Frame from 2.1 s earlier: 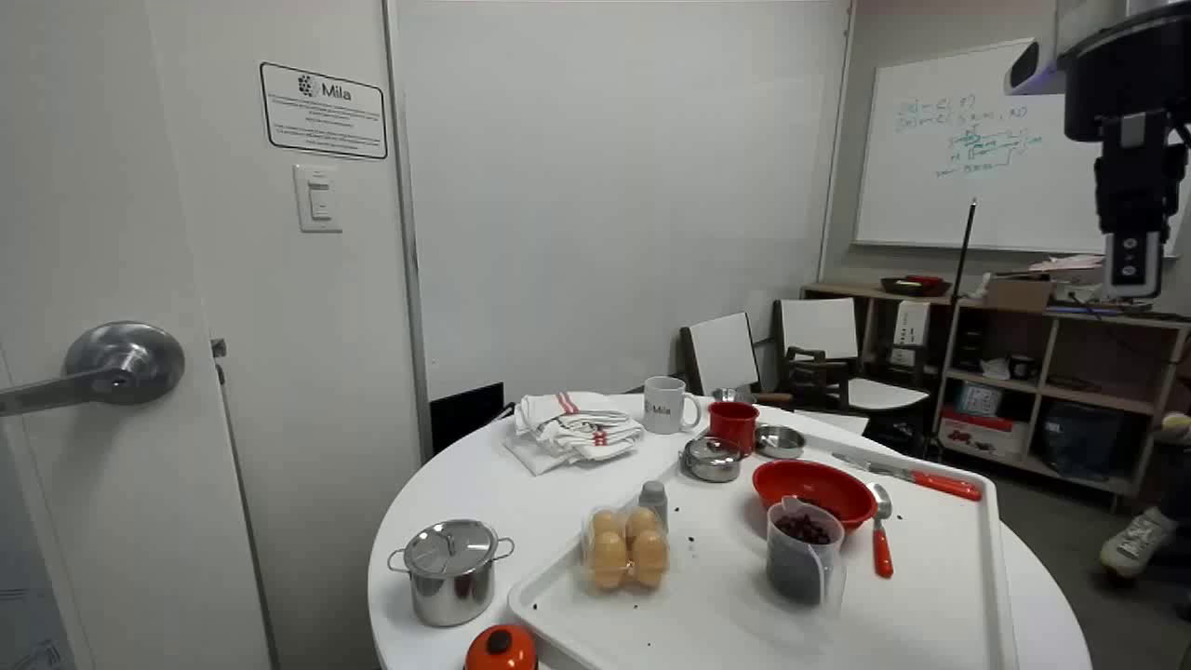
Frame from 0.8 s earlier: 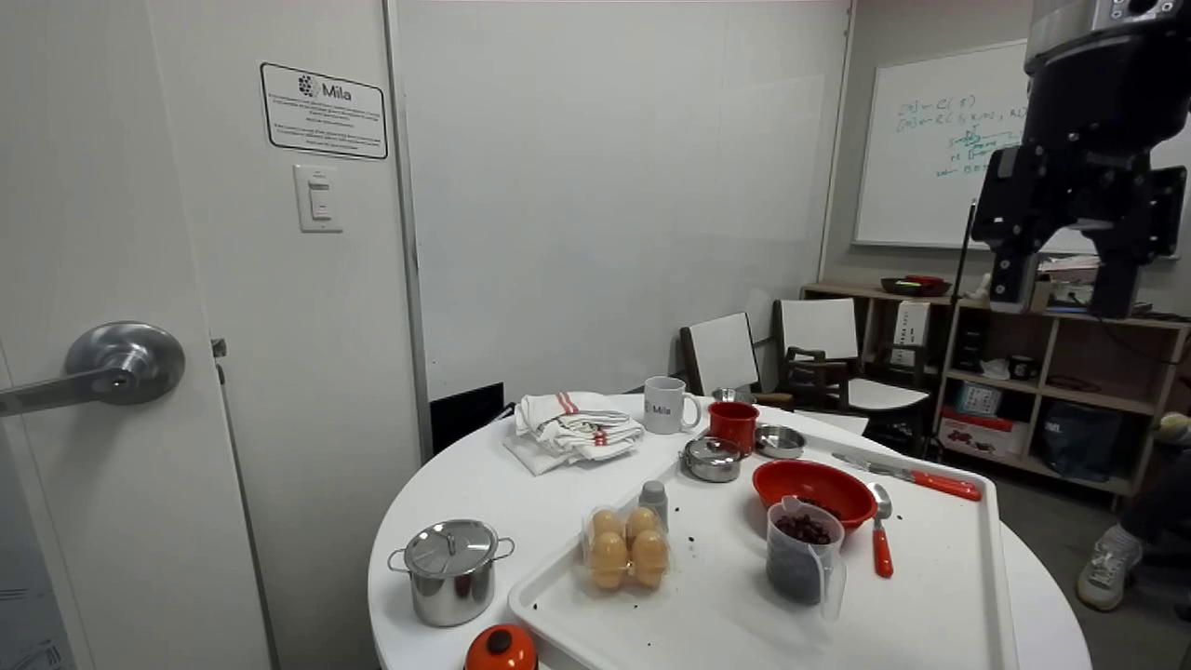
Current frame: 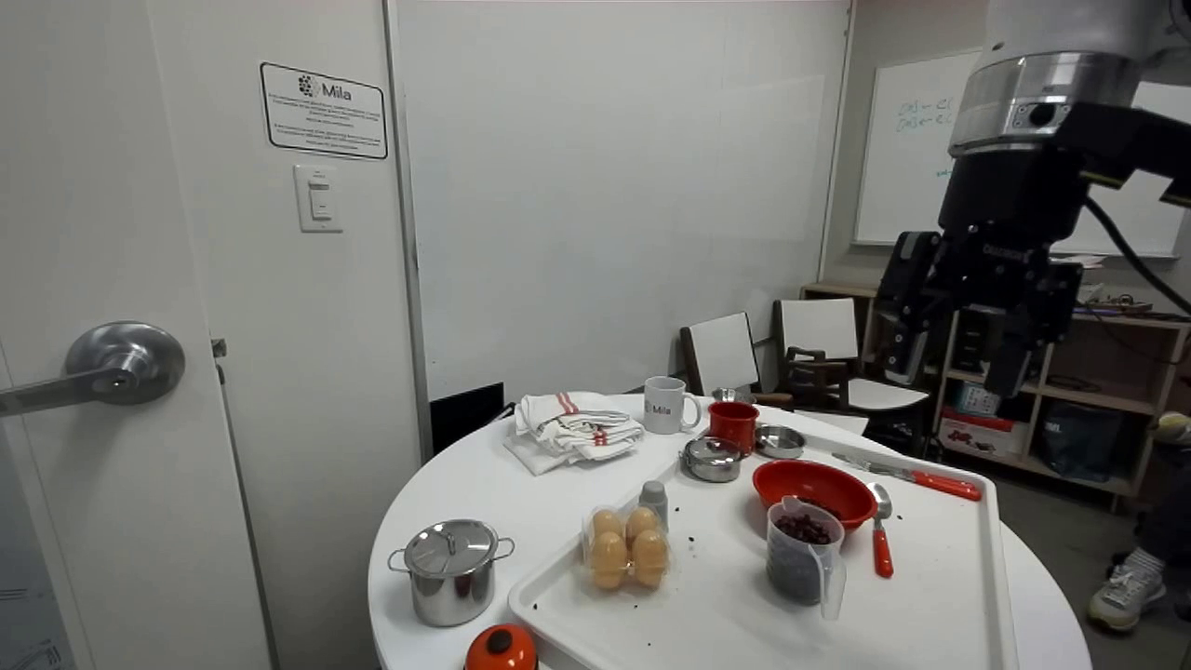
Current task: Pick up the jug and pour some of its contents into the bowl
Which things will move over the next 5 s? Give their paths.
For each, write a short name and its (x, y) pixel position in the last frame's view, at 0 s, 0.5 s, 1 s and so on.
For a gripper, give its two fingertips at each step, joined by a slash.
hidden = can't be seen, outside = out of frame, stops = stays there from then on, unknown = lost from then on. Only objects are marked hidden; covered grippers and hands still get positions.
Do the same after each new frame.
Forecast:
gripper: (989, 394)/(897, 382) (978, 404)/(885, 392) (943, 433)/(847, 433) (909, 492)/(815, 504) (881, 523)/(791, 533) (881, 539)/(793, 548) (890, 558)/(803, 569) (869, 573)/(814, 580) (849, 578)/(829, 581) (859, 575)/(817, 580) (878, 557)/(795, 569)

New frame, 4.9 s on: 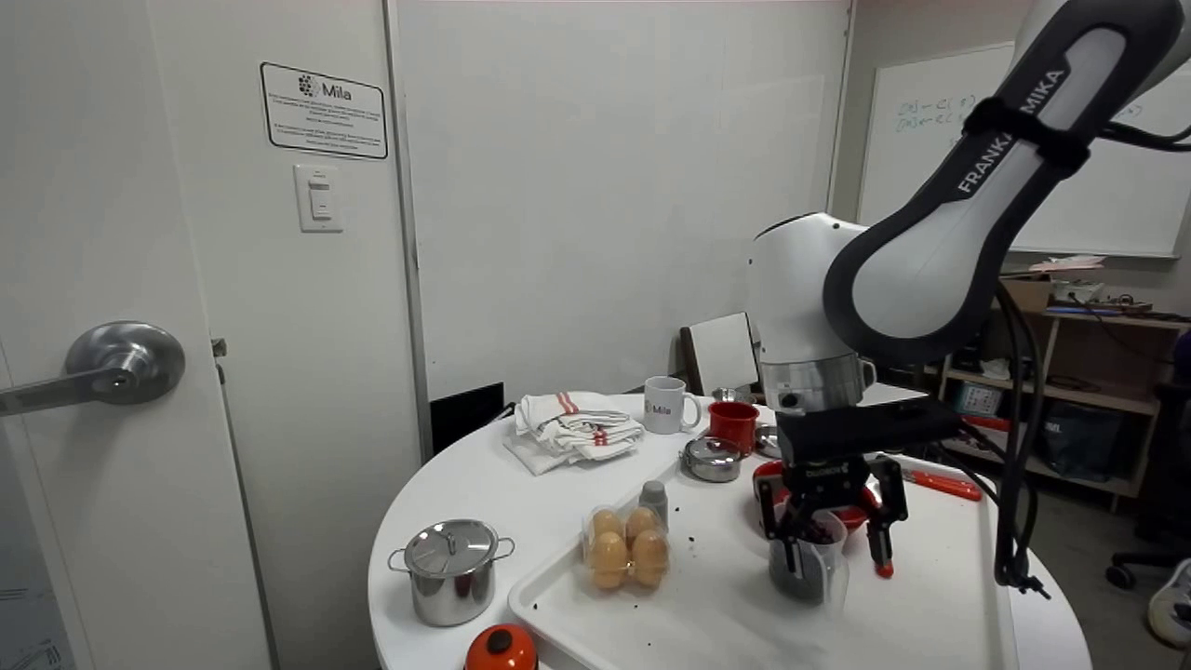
clear plastic jug of dark beans: (808, 553) (808, 553) (811, 551) (804, 547) (818, 519) (840, 477) (840, 442) (836, 433) (832, 427) (840, 422) (861, 416)
gripper: (874, 563)/(800, 574) (875, 558)/(802, 568) (852, 570)/(826, 573) (845, 570)/(820, 573) (855, 522)/(828, 524) (882, 462)/(856, 467) (878, 406)/(852, 413) (874, 405)/(849, 413) (868, 401)/(842, 408) (859, 382)/(835, 387) (880, 370)/(855, 376)

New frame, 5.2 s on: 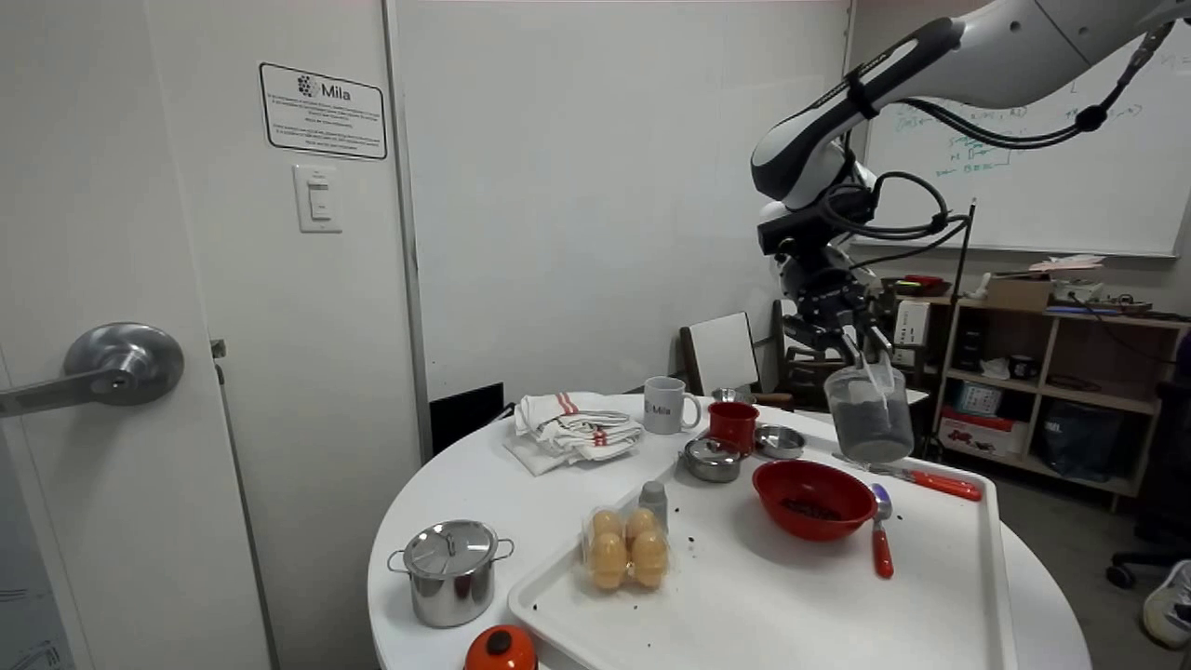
clear plastic jug of dark beans: (869, 413) (892, 396) (900, 382) (894, 375) (881, 362) (870, 347) (861, 349) (843, 373) (822, 402) (782, 423) (755, 435)
gripper: (891, 362)/(866, 370) (913, 339)/(889, 348) (918, 322)/(895, 331) (912, 316)/(889, 323) (892, 305)/(869, 312) (882, 290)/(859, 297) (877, 284)/(854, 291) (855, 321)/(833, 331) (835, 352)/(813, 361) (791, 390)/(770, 397) (779, 402)/(756, 409)

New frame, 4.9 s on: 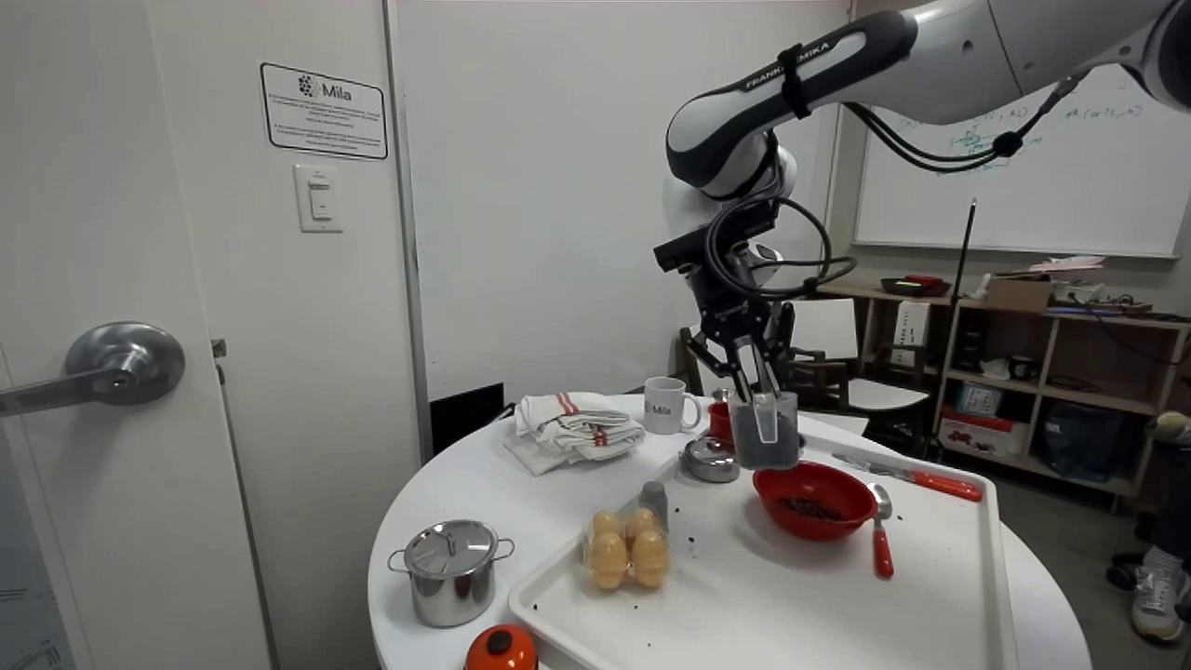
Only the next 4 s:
clear plastic jug of dark beans: (765, 430) (728, 447) (766, 496) (786, 517) (802, 534) (811, 550) (823, 564) stops
gripper: (780, 400)/(758, 407) (746, 436)/(723, 439) (779, 495)/(755, 496) (831, 522)/(805, 523) (825, 540)/(799, 539) (834, 552)/(808, 552) (843, 568)/(815, 569) (869, 561)/(792, 563) (883, 541)/(790, 548)

